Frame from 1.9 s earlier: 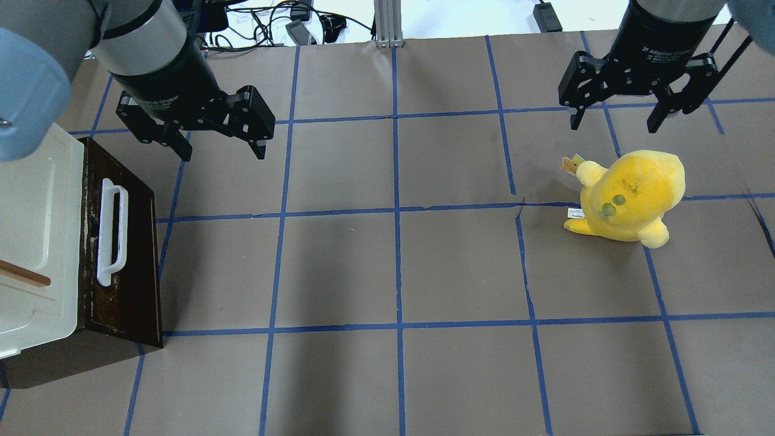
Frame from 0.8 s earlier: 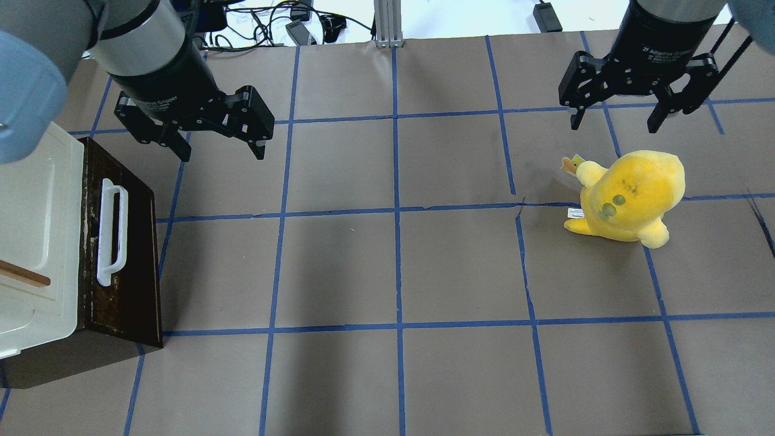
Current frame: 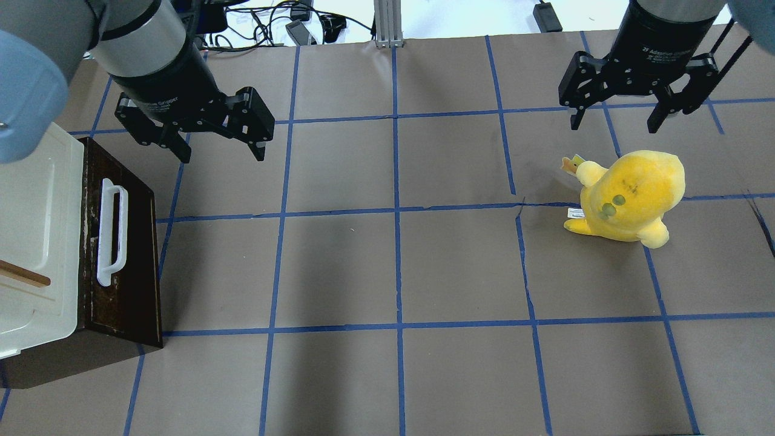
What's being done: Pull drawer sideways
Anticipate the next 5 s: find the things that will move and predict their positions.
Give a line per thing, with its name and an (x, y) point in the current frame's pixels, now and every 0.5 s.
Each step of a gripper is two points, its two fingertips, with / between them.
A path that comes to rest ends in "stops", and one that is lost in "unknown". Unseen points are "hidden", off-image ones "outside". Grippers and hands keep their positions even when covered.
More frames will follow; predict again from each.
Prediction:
robot's left gripper: (191, 160)/(257, 158) (207, 182)/(269, 182) (221, 229)/(275, 233) (177, 243)/(226, 261) (140, 227)/(178, 257) (119, 226)/(155, 257) (104, 225)/(139, 257) (95, 225)/(129, 255) (95, 230)/(117, 249) (100, 236)/(110, 245) (103, 237)/(112, 245)

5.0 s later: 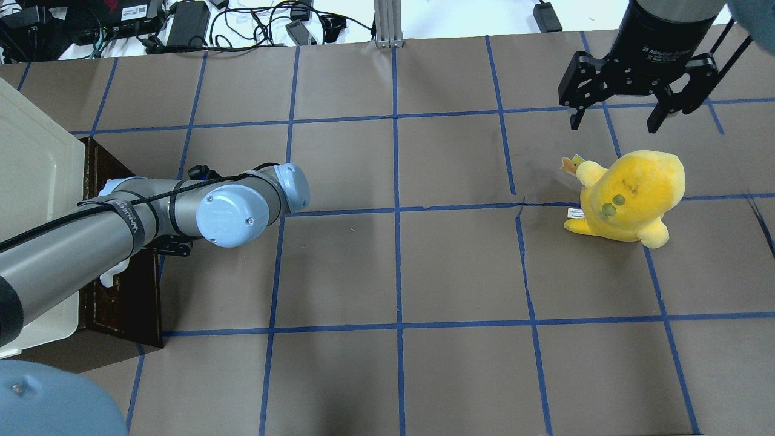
dark wooden drawer with white handle: (82, 241) (83, 241) (88, 241) (94, 240) (100, 240) (110, 239) (116, 239) (121, 237) (125, 237) (128, 237) (132, 237)
robot's left gripper: (103, 237)/(112, 245) (104, 236)/(114, 244) (110, 234)/(119, 242) (116, 232)/(125, 241) (125, 230)/(134, 239) (137, 224)/(145, 233) (145, 222)/(153, 231) (150, 220)/(157, 230) (155, 219)/(162, 229) (159, 219)/(166, 228) (163, 219)/(170, 228)

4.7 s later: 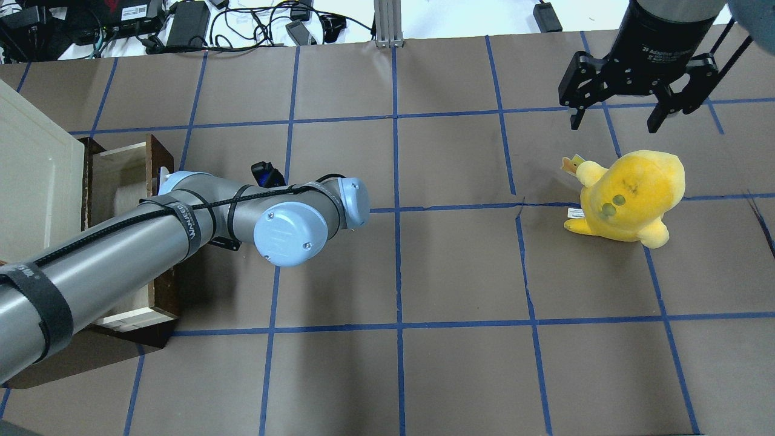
robot's left gripper: (160, 219)/(167, 228) (167, 218)/(174, 227) (170, 216)/(177, 226) (167, 210)/(184, 231) (185, 199)/(227, 226) (216, 194)/(271, 209) (215, 182)/(278, 181) (190, 156)/(255, 147) stops

